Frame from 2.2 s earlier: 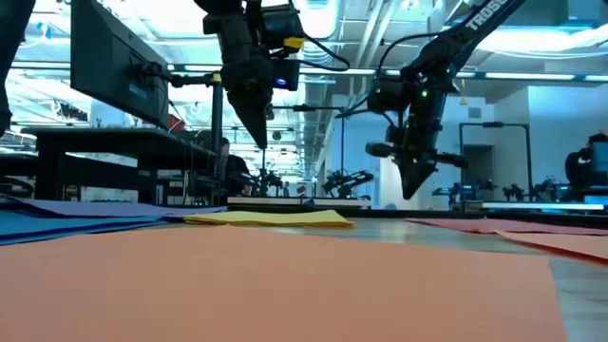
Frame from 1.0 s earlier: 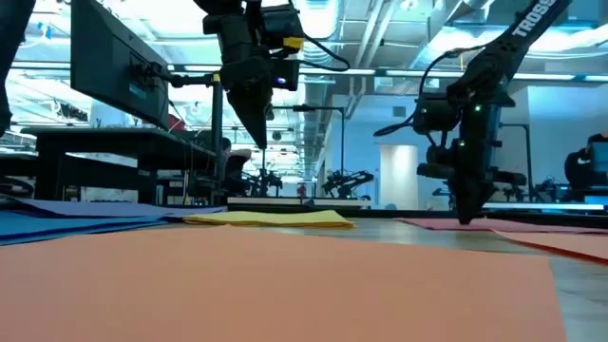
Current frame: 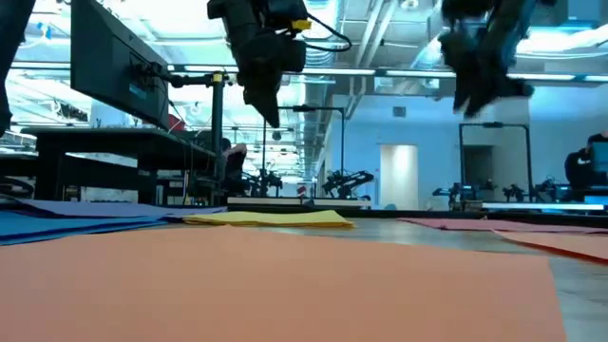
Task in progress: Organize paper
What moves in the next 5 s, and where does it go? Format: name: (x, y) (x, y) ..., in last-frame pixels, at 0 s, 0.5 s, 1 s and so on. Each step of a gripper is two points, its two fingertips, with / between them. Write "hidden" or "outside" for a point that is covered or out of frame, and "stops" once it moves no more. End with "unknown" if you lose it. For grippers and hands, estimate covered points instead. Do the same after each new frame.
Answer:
orange paper sheet: (275, 283) (275, 283) (275, 283) (313, 266) (350, 249) (378, 237) (368, 241) (366, 245) (412, 237) (488, 221) (564, 205)
left gripper: (275, 127)/(278, 125) (279, 76)/(284, 74) (228, 59)/(241, 44) (254, 130)/(281, 91) (280, 201)/(321, 139) (301, 257)/(347, 170) (304, 257)/(322, 139) (305, 257)/(307, 152) outside outside outside
right gripper: (468, 117)/(456, 109) (514, 52)/(501, 19) (532, 111)/(521, 69) (488, 144)/(484, 117) (444, 178)/(447, 164) (404, 205)/(413, 202) (382, 208)/(389, 206) (361, 214)/(368, 213) outside outside outside

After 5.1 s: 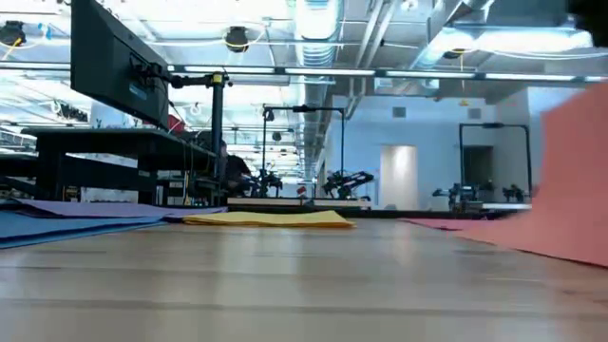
orange paper sheet: (579, 201) (586, 226) (589, 242) (585, 246) (585, 247) (579, 251) (573, 252) (570, 252) (570, 252) (572, 252) (576, 251)
orange paper stack: hidden hidden hidden (584, 249) (584, 251) (579, 255) stops
left gripper: outside outside outside outside outside outside outside (331, 16)/(323, 14) (343, 131)/(351, 125) (255, 123)/(265, 119) (198, 114)/(209, 112)
right gripper: outside outside outside outside outside outside outside outside outside (478, 221)/(464, 217) (497, 251)/(487, 247)

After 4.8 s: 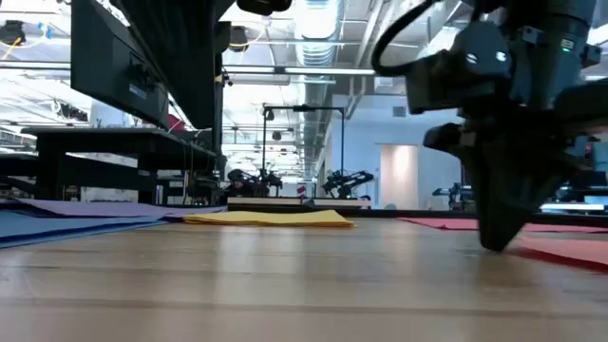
orange paper sheet: (575, 252) (578, 250) (581, 249) (584, 247) (584, 243) (584, 239) (583, 237) (580, 240) (577, 242) stops
orange paper stack: (575, 257) (578, 255) (581, 253) (584, 251) (584, 249) (584, 247) (583, 246) (581, 247) stops
left gripper: (199, 128)/(209, 126) (195, 92)/(208, 90) (191, 55)/(206, 53) (187, 18)/(205, 16) (183, 25)/(197, 23) (179, 33)/(189, 31) (177, 37)/(184, 35) outside outside outside (308, 30)/(312, 29)

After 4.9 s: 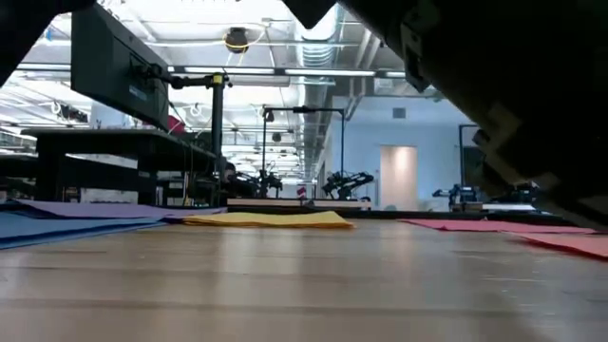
orange paper sheet: (576, 243) (576, 243) (568, 238) (561, 242) stops
right gripper: outside outside outside outside outside outside outside (456, 243)/(450, 241) (459, 239)/(454, 237) (476, 213)/(467, 210) (553, 53)/(513, 45)

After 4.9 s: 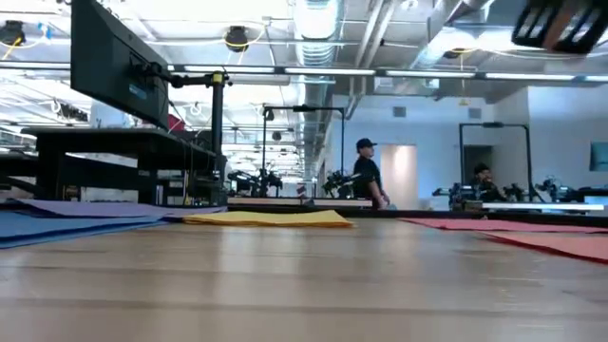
left gripper: outside outside (211, 28)/(213, 26) (210, 51)/(213, 47) (211, 53)/(214, 49) (214, 42)/(217, 38) (219, 29)/(221, 25) (219, 12)/(221, 10) (207, 8)/(210, 7) (201, 23)/(204, 20) (191, 53)/(194, 44)
right gripper: (570, 52)/(527, 45) (421, 57)/(404, 48) (456, 22)/(458, 19) (469, 69)/(471, 66) (482, 115)/(484, 111) (484, 126)/(486, 122) (484, 130)/(485, 126) (480, 132)/(481, 128) (473, 127)/(475, 123) (474, 121)/(476, 118) (475, 117)/(477, 113)

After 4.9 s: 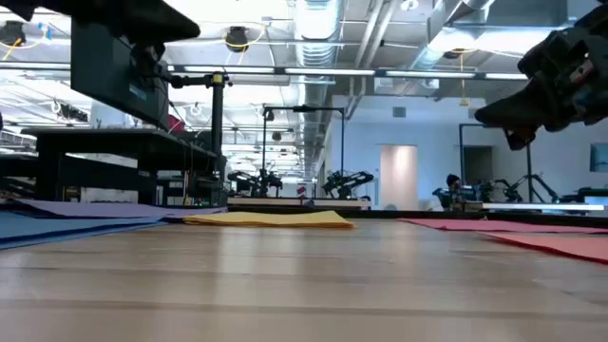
left gripper: (197, 34)/(199, 29) (168, 126)/(174, 101) (126, 133)/(148, 111) (127, 121)/(146, 104) (138, 105)/(150, 93) (150, 90)/(154, 83) stops

